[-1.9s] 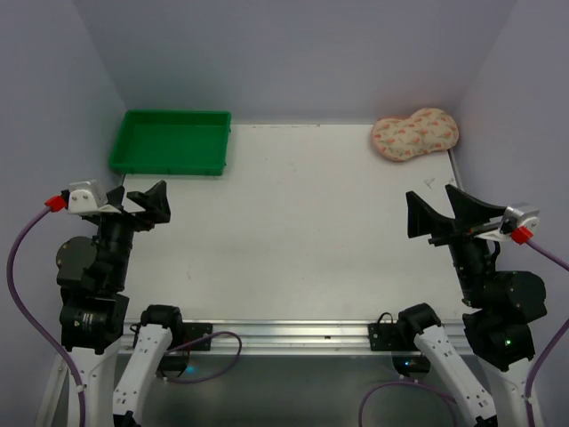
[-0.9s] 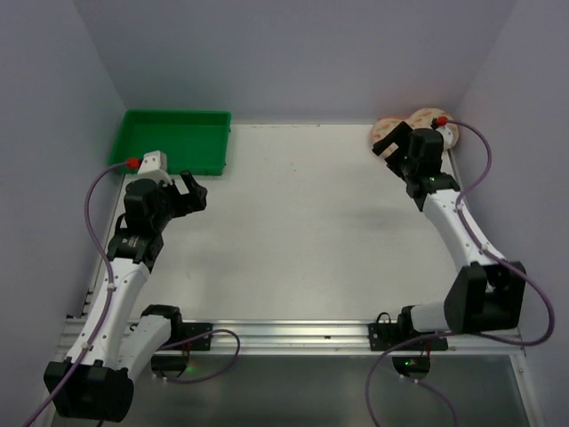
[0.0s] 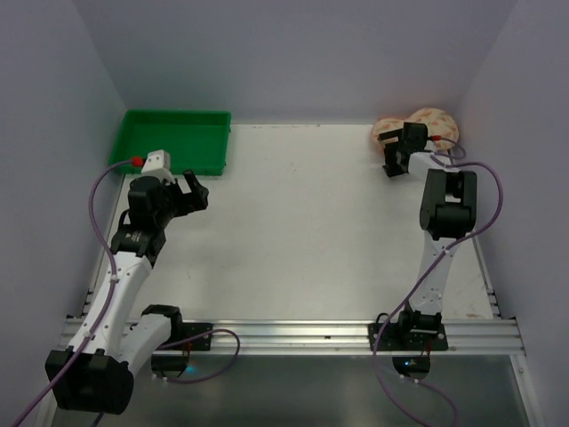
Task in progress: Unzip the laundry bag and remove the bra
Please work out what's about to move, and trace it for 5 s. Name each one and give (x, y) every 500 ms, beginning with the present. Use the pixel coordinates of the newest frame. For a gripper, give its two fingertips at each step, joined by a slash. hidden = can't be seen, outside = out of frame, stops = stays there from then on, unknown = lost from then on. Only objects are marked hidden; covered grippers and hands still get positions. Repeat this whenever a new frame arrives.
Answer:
pink floral laundry bag: (415, 134) (413, 132) (313, 182) (241, 247) (239, 251) (238, 253) (243, 237) (244, 235) (255, 247) (260, 258) (267, 244)
robot's left gripper: (177, 196)/(206, 190) (177, 197)/(207, 191) (184, 196)/(212, 191) (221, 207)/(245, 205) (209, 231)/(234, 221) (210, 236)/(235, 224) (243, 198)/(266, 193) (231, 193)/(257, 187) (276, 206)/(300, 215) (238, 235)/(266, 233) (248, 218)/(275, 221)
robot's right gripper: (381, 139)/(385, 164) (383, 146)/(383, 146) (308, 206)/(308, 206) (301, 233)/(321, 233) (289, 228)/(307, 226) (265, 246)/(280, 240) (276, 285)/(288, 275) (299, 230)/(317, 229) (315, 235)/(334, 234) (310, 240)/(328, 240) (308, 242)/(326, 241)

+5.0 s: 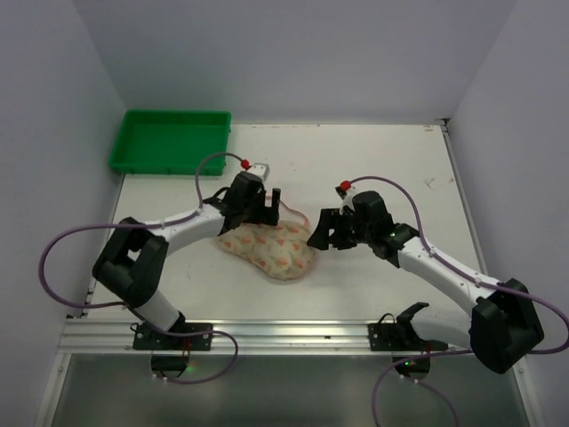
pink floral laundry bag: (268, 243) (269, 232) (269, 232) (270, 230) (273, 216) (269, 213) (267, 211) (266, 210) (269, 213) (274, 206) (275, 203)
robot's left gripper: (251, 212)/(278, 216) (245, 205)/(273, 205) (241, 259)/(261, 250) (264, 250)/(265, 249) (272, 220)/(272, 220) (270, 221)/(270, 221) (269, 220)/(270, 220) (269, 218)/(269, 218) (269, 223)/(269, 223) (270, 220)/(270, 220) (248, 238)/(265, 225)
robot's right gripper: (308, 242)/(326, 241) (311, 242)/(328, 240) (308, 241)/(324, 238) (307, 243)/(322, 239) (293, 262)/(304, 256) (285, 256)/(293, 252) (280, 247)/(290, 245) (281, 239)/(284, 238) (295, 236)/(295, 236) (307, 245)/(307, 245) (274, 244)/(274, 244)

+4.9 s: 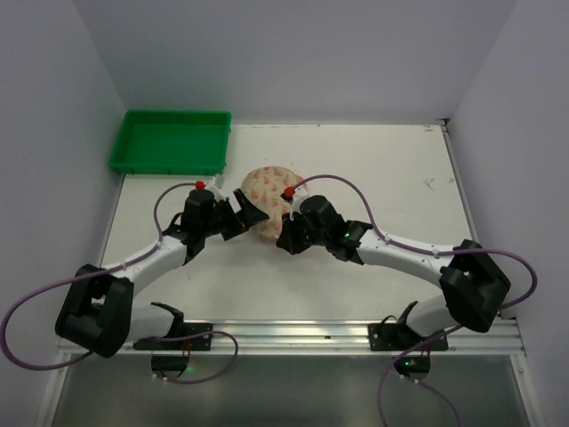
pink floral laundry bag: (275, 203) (276, 203) (287, 204) (308, 221) (309, 239) (309, 245) (301, 235) (295, 224) (288, 216) (280, 214) (277, 208)
robot's left gripper: (249, 227)/(268, 216) (260, 241)/(269, 233) (261, 229)/(261, 229) (248, 210)/(270, 204) (241, 242)/(258, 228) (247, 228)/(260, 214) (263, 226)/(263, 226) (258, 201)/(259, 201) (241, 213)/(259, 199) (263, 230)/(270, 225) (264, 214)/(264, 214)
robot's right gripper: (278, 243)/(278, 243) (272, 245)/(272, 245) (308, 238)/(308, 238) (285, 249)/(285, 249) (264, 242)/(264, 242) (264, 243)/(264, 243) (272, 247)/(272, 247) (317, 243)/(317, 243) (276, 234)/(276, 234) (269, 238)/(269, 238) (316, 245)/(316, 245)

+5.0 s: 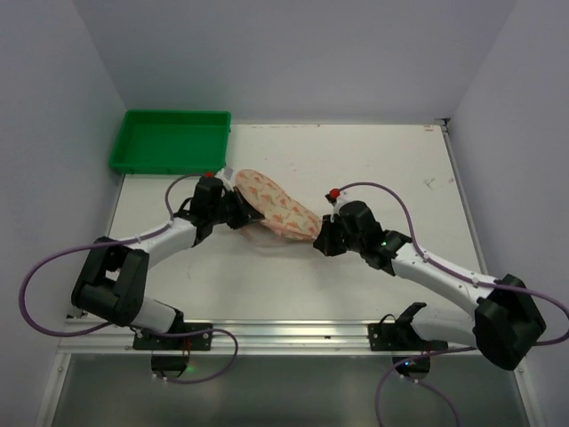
pink floral laundry bag: (276, 208) (288, 203) (288, 201) (289, 200) (282, 207) (279, 213) (276, 217) (277, 217) (278, 216) (291, 219) (303, 224)
pale mint bra: hidden hidden hidden (281, 194) hidden hidden (273, 213) (273, 213) (273, 215) (275, 218) (276, 219)
robot's left gripper: (262, 216)/(262, 216) (260, 197)/(279, 192) (250, 232)/(267, 221) (263, 222)/(263, 222) (259, 240)/(259, 240) (238, 232)/(257, 223) (249, 206)/(266, 201) (260, 210)/(264, 209) (270, 203)/(270, 203) (329, 190)/(329, 190) (291, 182)/(318, 182)
robot's right gripper: (314, 245)/(314, 245) (288, 249)/(288, 249) (268, 240)/(268, 240) (285, 248)/(285, 248) (317, 239)/(317, 239) (311, 242)/(332, 240) (317, 242)/(339, 240) (316, 243)/(338, 240) (316, 241)/(337, 238) (323, 233)/(344, 229) (339, 229)/(363, 225)

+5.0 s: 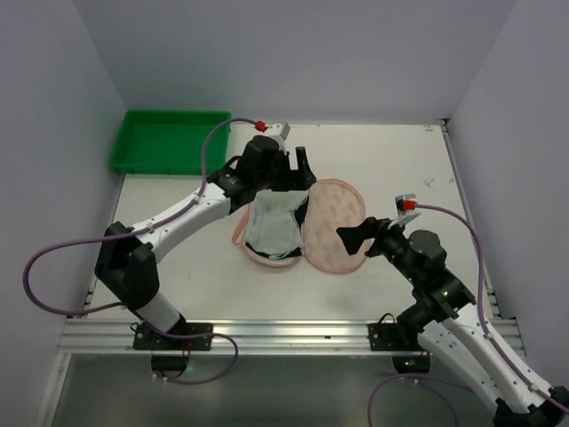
pale mint bra: (276, 219) (276, 219) (276, 219) (274, 176) (204, 139) (177, 138) (181, 145) stops
robot's left gripper: (288, 180)/(315, 180) (274, 206)/(293, 206) (282, 212)/(282, 212) (273, 158)/(273, 158) (185, 105)/(185, 105) (153, 116)/(153, 116) (171, 125)/(175, 111) (216, 132)/(240, 117) (271, 213)/(298, 217) (282, 221)/(285, 222) (282, 204)/(282, 204)
robot's right gripper: (339, 229)/(362, 225) (333, 233)/(357, 231) (330, 236)/(353, 233) (330, 235)/(353, 232) (329, 236)/(352, 233) (324, 234)/(347, 232) (319, 235)/(342, 232) (328, 228)/(353, 226) (334, 232)/(360, 236) stops

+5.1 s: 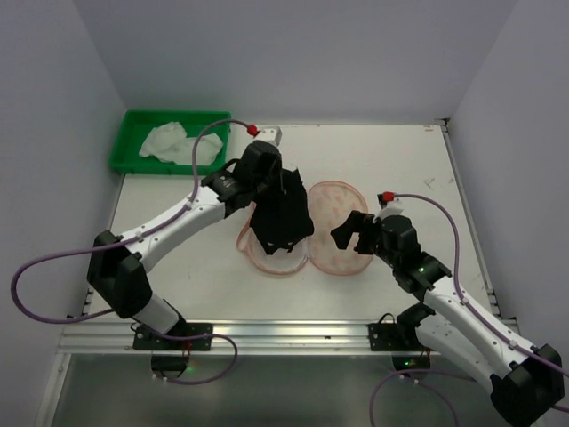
pink floral laundry bag: (308, 227) (308, 227) (308, 227) (308, 227) (308, 227) (308, 227) (308, 227) (298, 225) (295, 223) (290, 223) (270, 222)
black bra: (281, 210) (222, 142) (186, 113) (177, 124) (189, 138) (182, 140) stops
robot's left gripper: (282, 184)/(282, 184) (201, 99)/(201, 99) (159, 86)/(159, 86) (151, 100)/(151, 100) (174, 127)/(180, 118) (165, 126)/(186, 106) (161, 165)/(190, 154) (170, 201)/(199, 194) stops
robot's right gripper: (333, 231)/(358, 234) (332, 232)/(357, 234) (331, 234)/(356, 237) (329, 234)/(354, 236) (337, 229)/(364, 235) (362, 223)/(387, 239) (353, 227)/(377, 243) (349, 231)/(363, 241) (352, 224)/(367, 233) (337, 216)/(355, 225) (323, 224)/(330, 227)

